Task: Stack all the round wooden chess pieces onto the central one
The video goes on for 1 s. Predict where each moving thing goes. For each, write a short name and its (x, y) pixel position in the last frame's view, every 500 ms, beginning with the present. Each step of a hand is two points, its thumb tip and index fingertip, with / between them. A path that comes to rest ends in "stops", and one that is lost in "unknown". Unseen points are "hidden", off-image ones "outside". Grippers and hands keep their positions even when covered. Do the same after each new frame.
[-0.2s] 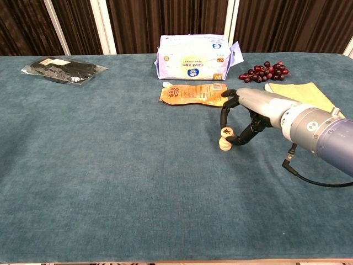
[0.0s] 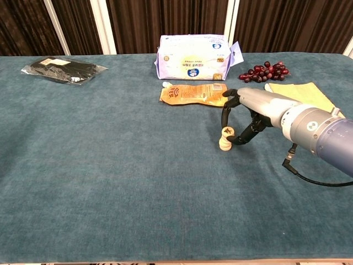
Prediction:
robot hand: (228, 139)/(224, 127) (228, 138)/(223, 127) (228, 132)/(222, 119)

